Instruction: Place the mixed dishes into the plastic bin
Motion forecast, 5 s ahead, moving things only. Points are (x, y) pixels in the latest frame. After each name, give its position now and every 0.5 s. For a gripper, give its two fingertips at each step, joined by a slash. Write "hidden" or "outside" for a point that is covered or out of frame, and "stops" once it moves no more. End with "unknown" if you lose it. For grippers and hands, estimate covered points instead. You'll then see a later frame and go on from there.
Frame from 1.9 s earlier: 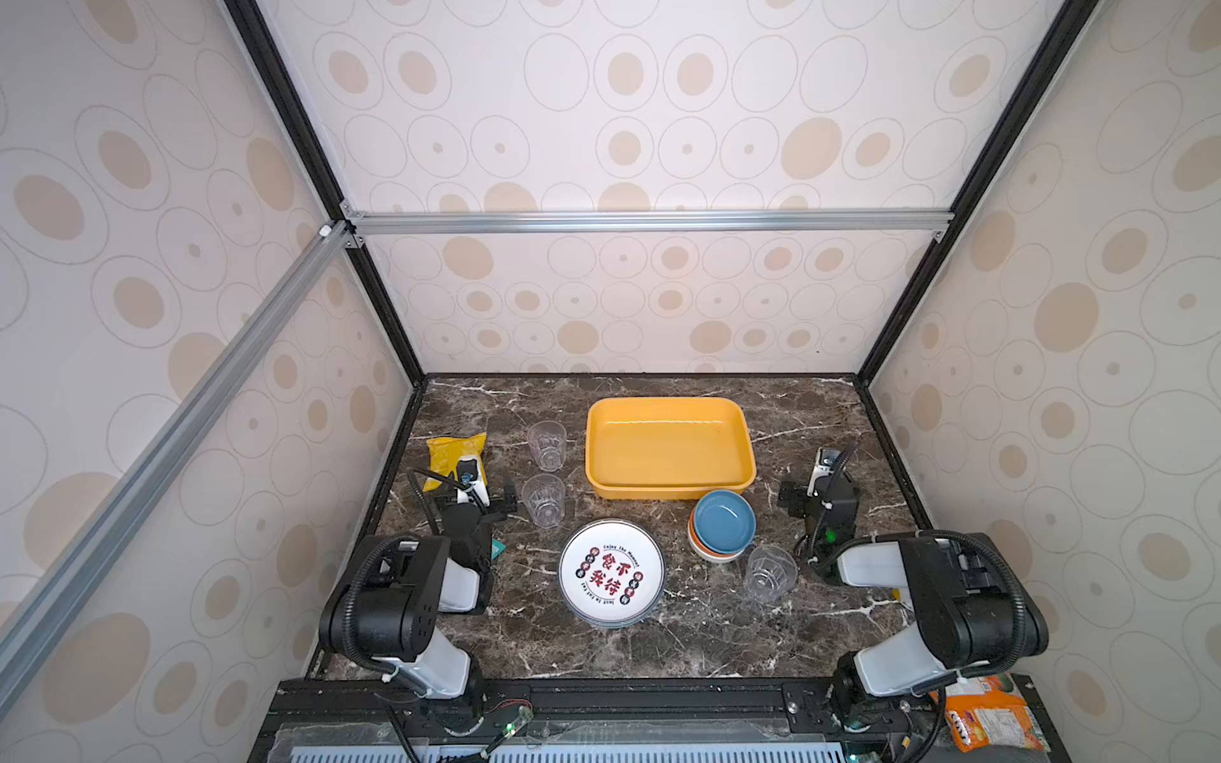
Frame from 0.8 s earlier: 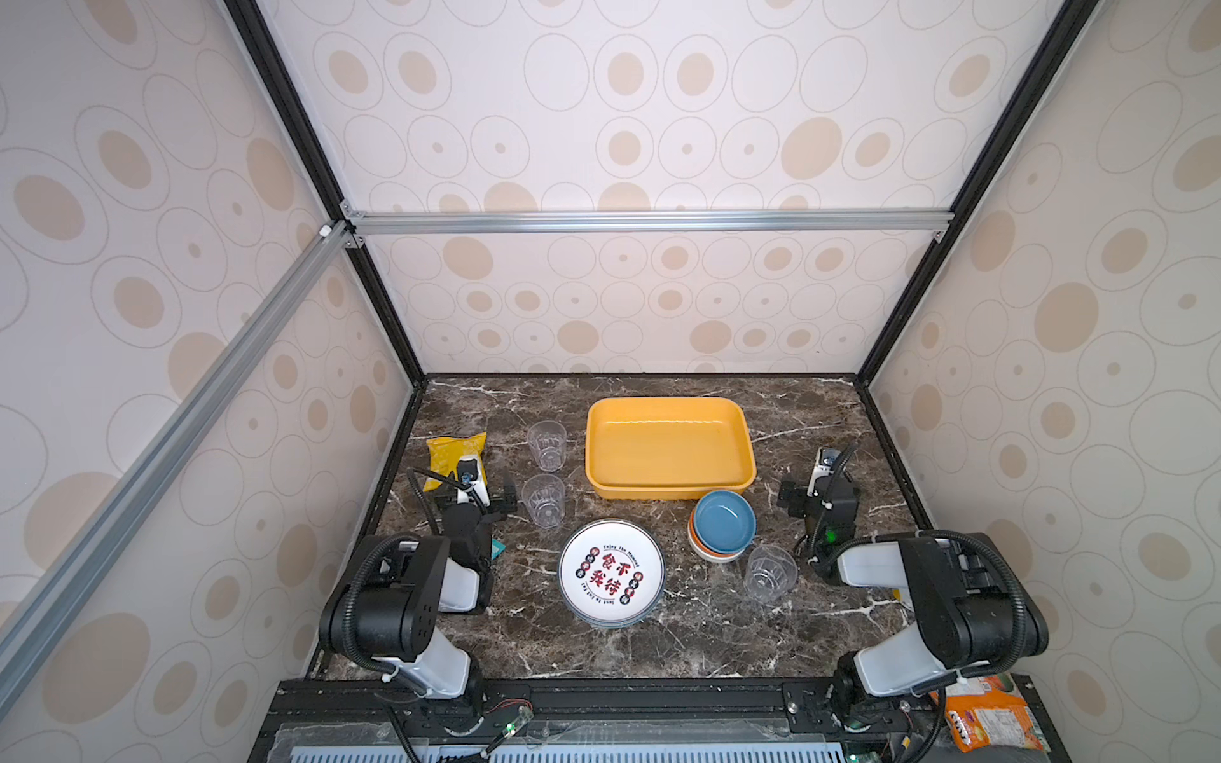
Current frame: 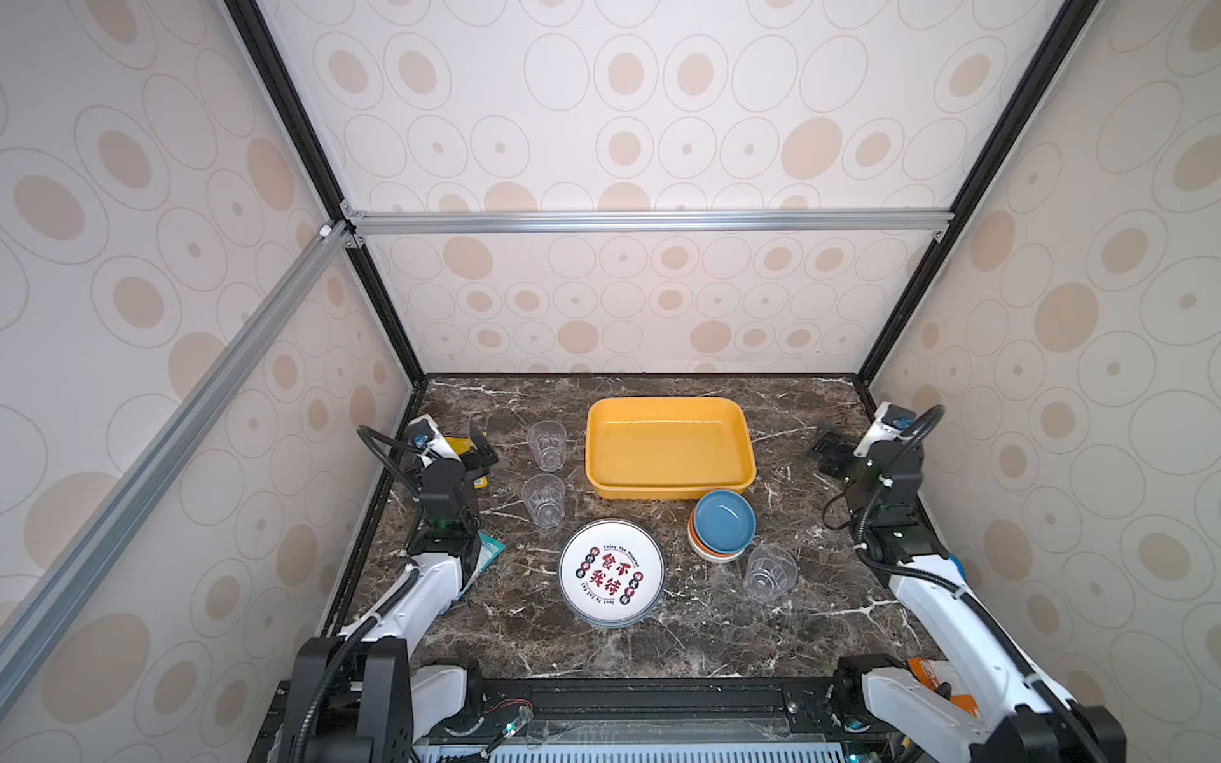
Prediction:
robot's left gripper: (422, 447)/(471, 425) (470, 472)/(506, 456) (521, 541)/(541, 529) (549, 559)/(565, 551) (544, 563)/(563, 553) stops
robot's right gripper: (825, 423)/(874, 442) (773, 463)/(792, 475) (704, 526)/(721, 531) (665, 549)/(682, 550) (643, 552)/(666, 551) (634, 552)/(661, 551) stops

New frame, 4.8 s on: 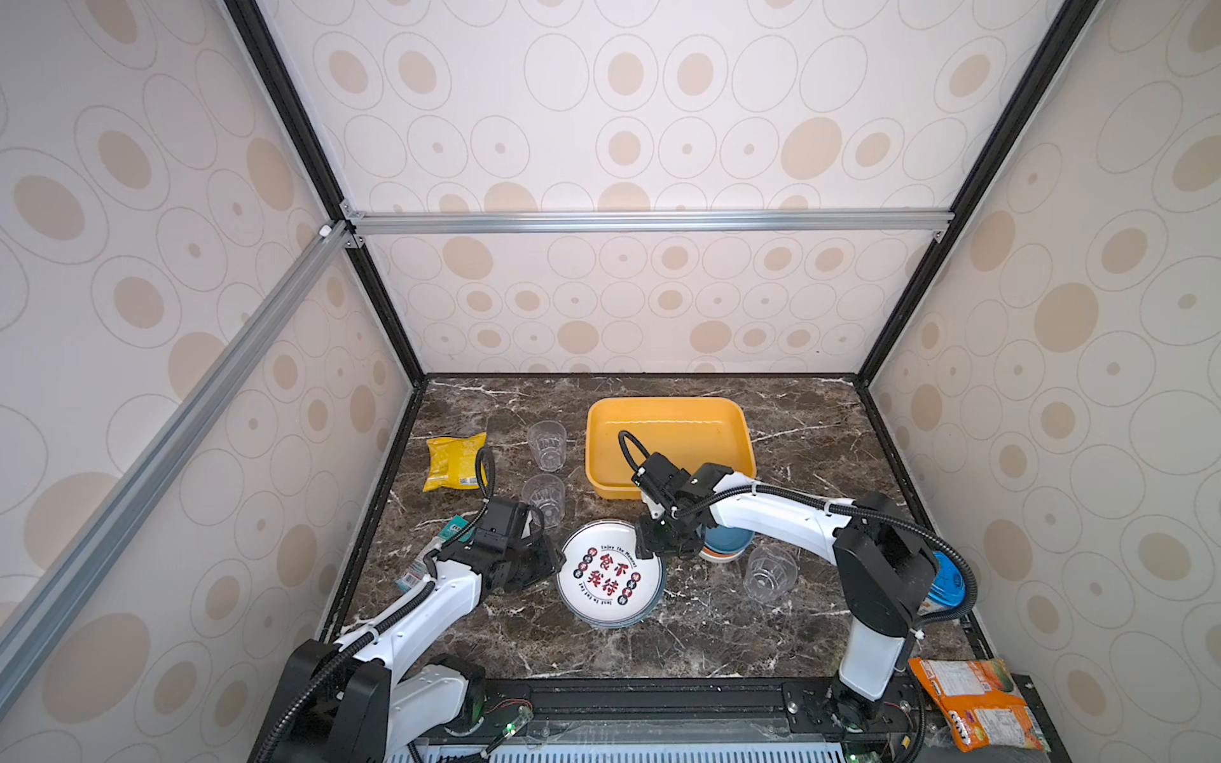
white plate with red characters: (609, 572) (605, 573) (600, 574) (594, 575) (596, 575) (600, 568) (601, 559) (611, 525) (621, 500) (627, 492) (632, 485)
robot's left gripper: (546, 569)/(565, 559) (546, 571)/(564, 562) (548, 569)/(563, 561) (549, 568)/(561, 561) (552, 566)/(559, 563) (556, 557)/(560, 556) (559, 546)/(562, 544) (568, 515)/(571, 513) (580, 491)/(582, 489) (586, 486)/(588, 484) (587, 485)/(593, 480)
robot's right gripper: (633, 554)/(656, 553) (633, 556)/(652, 555) (631, 560)/(647, 558) (625, 561)/(640, 559) (626, 562)/(641, 560) (622, 559)/(641, 557) (637, 527)/(656, 526) (671, 500)/(687, 504) (665, 488)/(679, 494) (664, 487)/(673, 490) (672, 480)/(673, 481)

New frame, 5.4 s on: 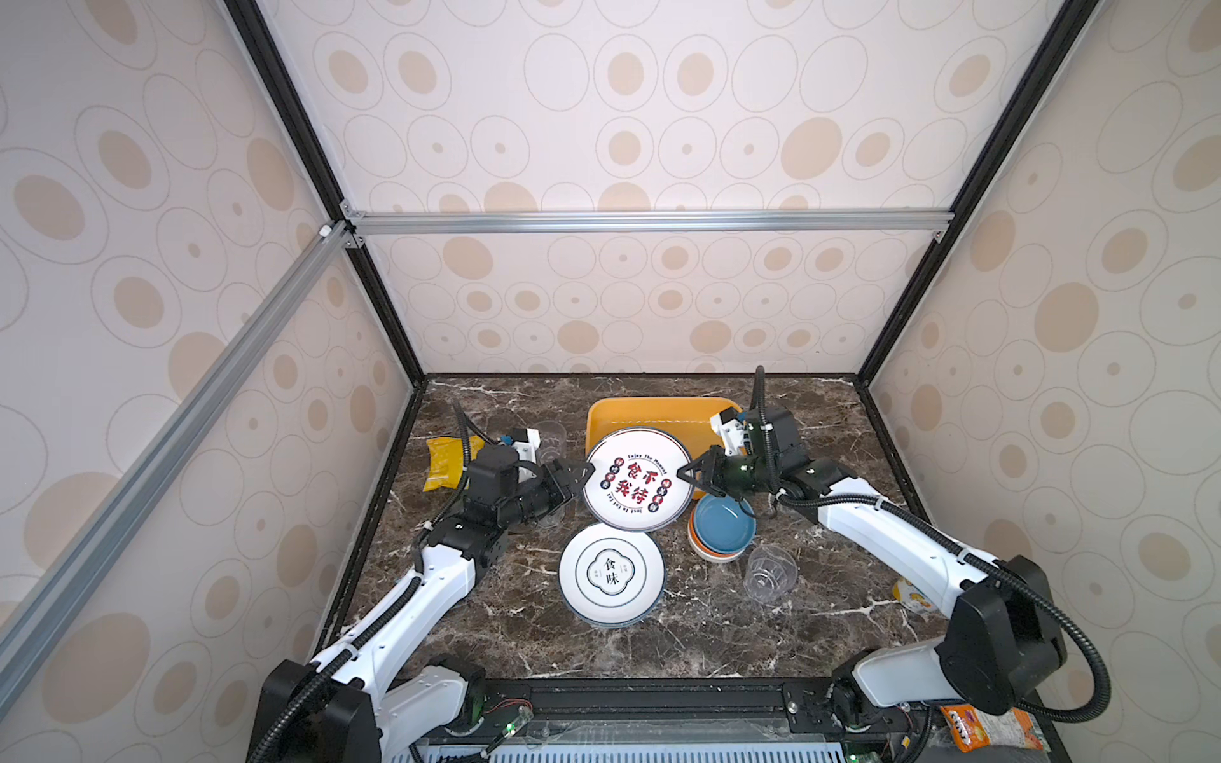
white plate with red characters: (637, 479) (647, 448) (644, 434) (640, 437) (639, 442) stops
robot's left gripper: (580, 480)/(593, 468) (570, 476)/(592, 460) (569, 474)/(591, 458) (570, 475)/(591, 458) (571, 476)/(592, 460) (571, 480)/(592, 464) (570, 484)/(591, 467) (567, 488)/(589, 472) (559, 500)/(582, 484) (552, 516)/(578, 501) (550, 533)/(574, 518)
robot's right gripper: (678, 472)/(679, 473) (686, 444)/(687, 444) (679, 427)/(681, 428) (673, 432)/(675, 433) (672, 435)/(673, 436) (669, 439)/(673, 443) (674, 438)/(682, 444) (686, 433)/(694, 440) (700, 431)/(710, 438) (693, 456)/(705, 463) (670, 494)/(685, 498)

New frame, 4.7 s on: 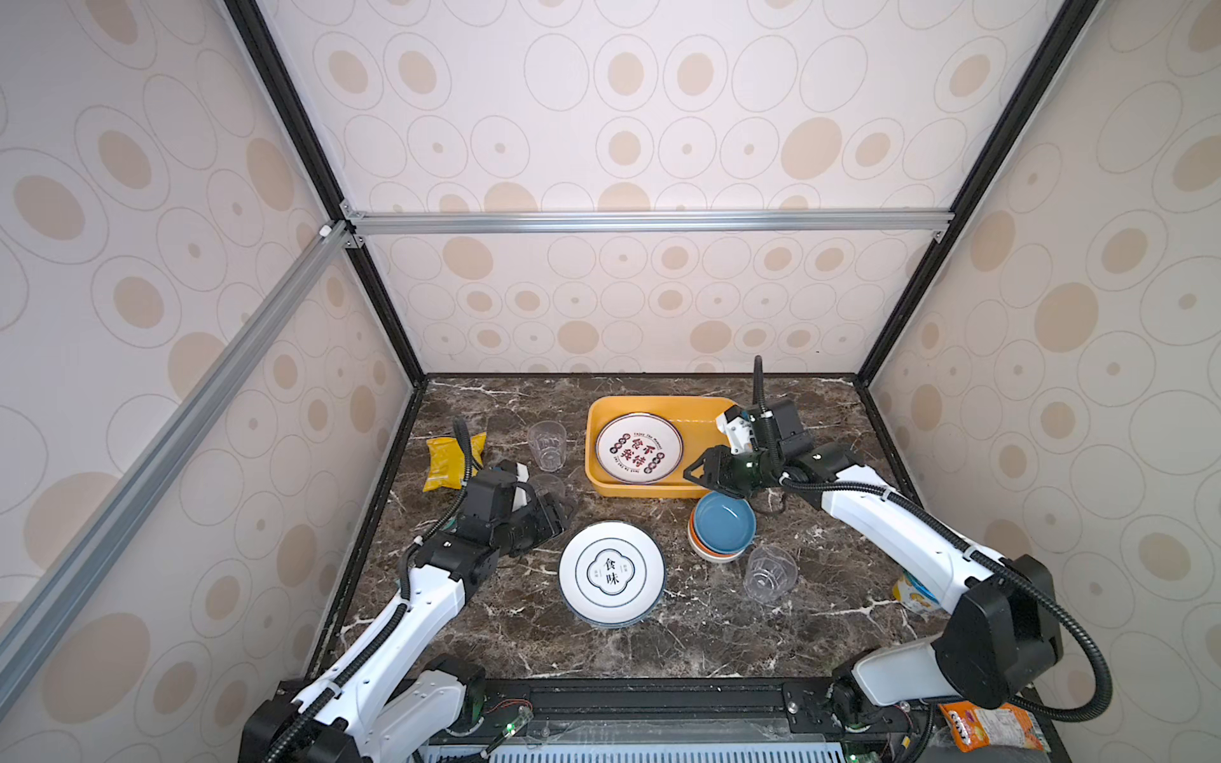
robot's left gripper: (551, 523)/(576, 508) (550, 540)/(575, 526) (551, 559)/(576, 544) (551, 566)/(576, 551) (552, 567)/(577, 552) (552, 568)/(577, 554) (552, 570)/(576, 555) (553, 570)/(574, 557) (553, 572)/(570, 562) (554, 573)/(561, 569) (560, 563)/(562, 562)
robot's right gripper: (684, 473)/(698, 478) (658, 512)/(674, 514) (644, 543)/(662, 543) (644, 554)/(662, 553) (644, 556)/(661, 555) (643, 557)/(659, 556) (642, 558)/(656, 557) (637, 558)/(650, 557) stops

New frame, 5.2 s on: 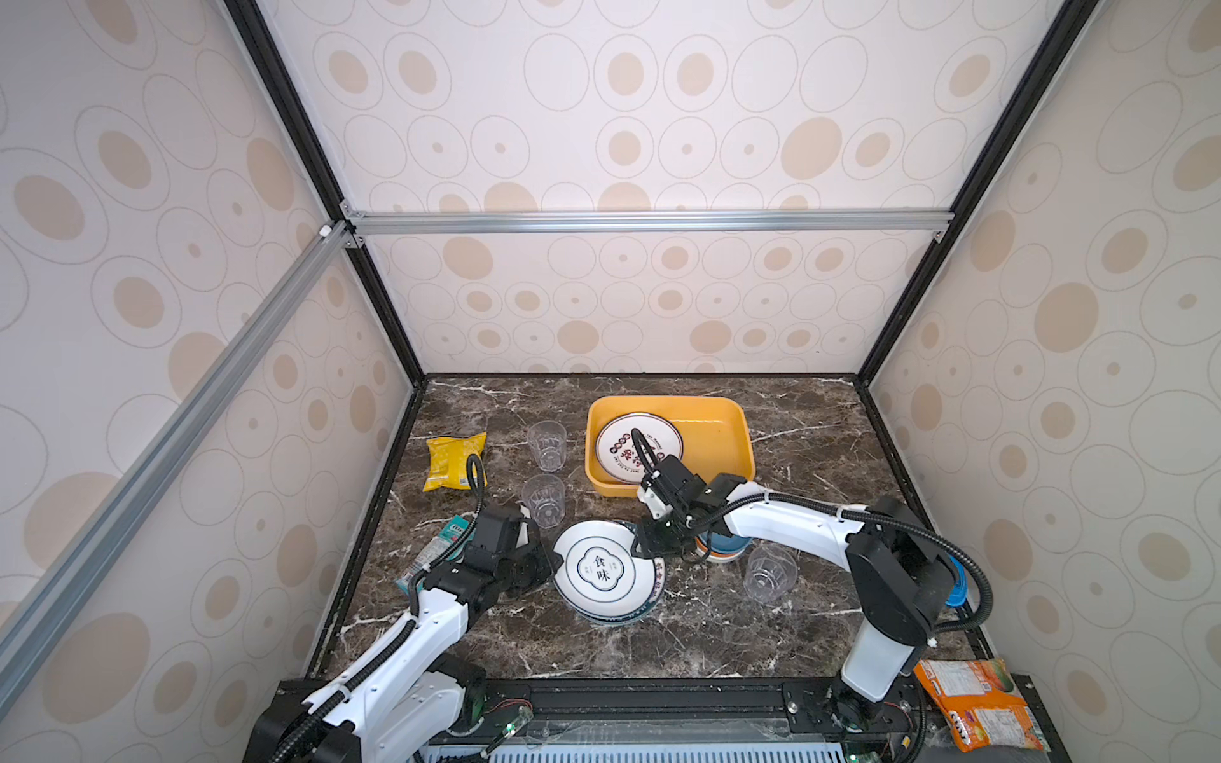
white plate with black emblem: (605, 568) (612, 542) (625, 507) (634, 491) (637, 482) (643, 474) (647, 460) (647, 437) stops
robot's left gripper: (560, 562)/(562, 560) (567, 537)/(569, 536) (577, 503)/(579, 502) (587, 489)/(589, 487) (591, 481)/(592, 479) (588, 482)/(599, 472) (583, 481)/(599, 467) (579, 483)/(601, 465) (578, 488)/(600, 470) stops
robot's right gripper: (628, 552)/(643, 551) (643, 515)/(659, 515) (671, 487)/(688, 490) (677, 476)/(689, 481) (675, 472)/(679, 473) (679, 469)/(680, 470) (689, 449)/(690, 449) (683, 428)/(684, 429) (678, 434)/(679, 435) stops

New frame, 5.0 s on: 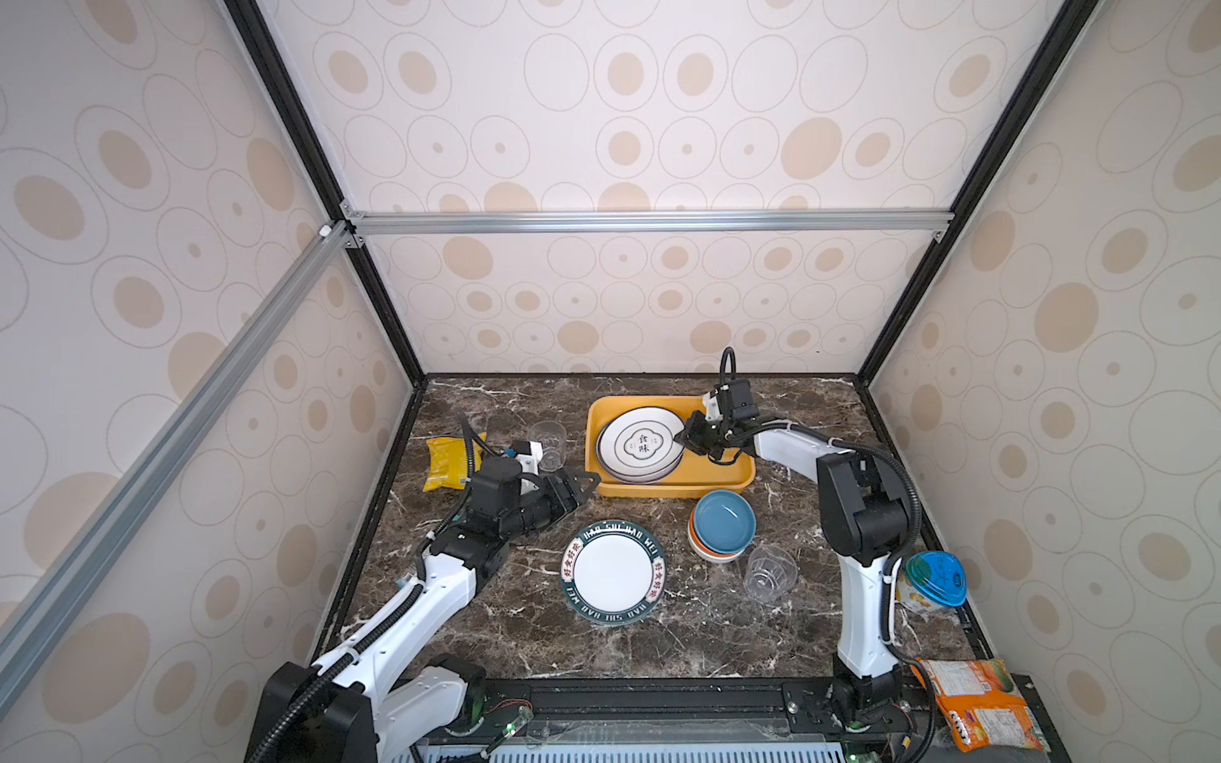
robot's left gripper: (577, 497)/(599, 479) (576, 499)/(598, 481) (576, 501)/(597, 483) (576, 502)/(597, 484) (574, 506)/(596, 488) (562, 518)/(587, 502) (553, 531)/(580, 515) (550, 553)/(578, 536) (550, 562)/(578, 545) stops
robot's right gripper: (676, 435)/(677, 435) (672, 432)/(678, 437) (676, 434)/(682, 439) (679, 438)/(685, 442) (683, 437)/(691, 441) (687, 438)/(698, 444) (669, 470)/(683, 474) (648, 519)/(664, 521) (643, 548)/(661, 547) stops

